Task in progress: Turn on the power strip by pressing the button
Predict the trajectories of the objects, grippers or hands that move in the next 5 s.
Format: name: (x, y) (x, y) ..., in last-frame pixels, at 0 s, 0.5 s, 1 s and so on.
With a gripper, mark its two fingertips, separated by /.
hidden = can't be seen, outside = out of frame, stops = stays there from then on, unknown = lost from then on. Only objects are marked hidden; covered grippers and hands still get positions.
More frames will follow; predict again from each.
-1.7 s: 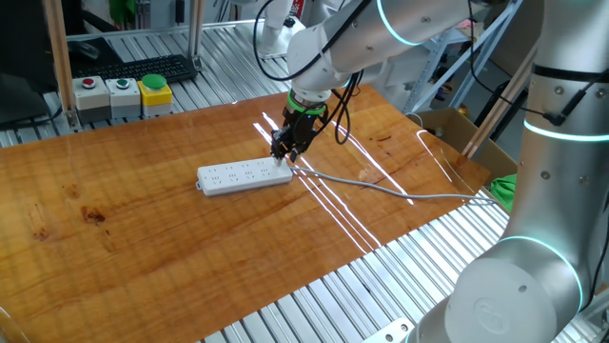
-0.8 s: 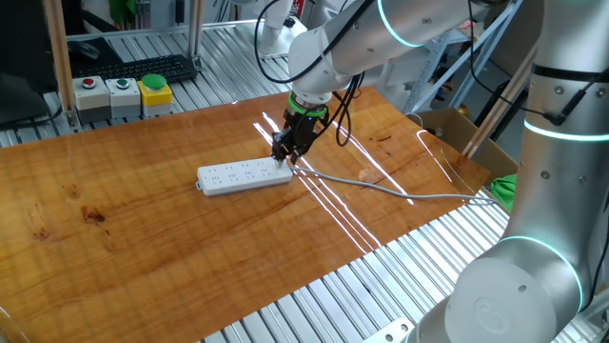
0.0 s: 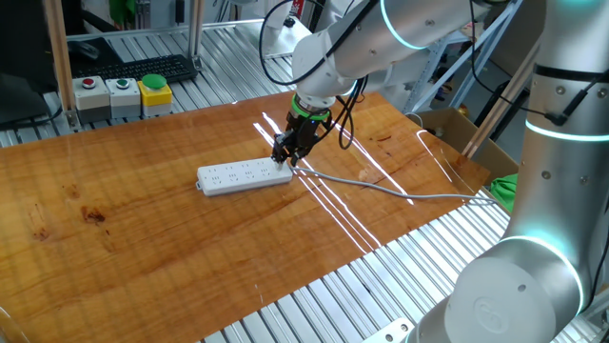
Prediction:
gripper: (279, 167)/(291, 164) (278, 166)/(291, 162) (278, 166)/(296, 161) (279, 165)/(297, 160) (279, 164)/(298, 159) (279, 162)/(299, 157) (277, 160)/(302, 155) (276, 160)/(302, 155) (276, 161)/(302, 155) (277, 162)/(302, 156) (278, 166)/(303, 160)

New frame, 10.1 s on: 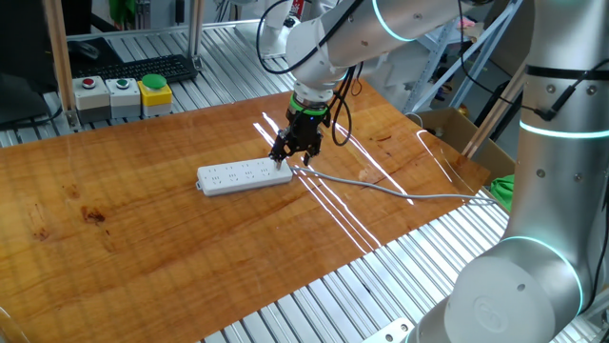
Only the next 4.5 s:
gripper: (279, 168)/(305, 163) (279, 167)/(305, 162) (277, 168)/(303, 163) (276, 171)/(302, 166) (277, 168)/(303, 164) (283, 161)/(309, 156) (284, 158)/(309, 153) (284, 158)/(309, 152) (287, 154)/(309, 149) (287, 157)/(302, 154)

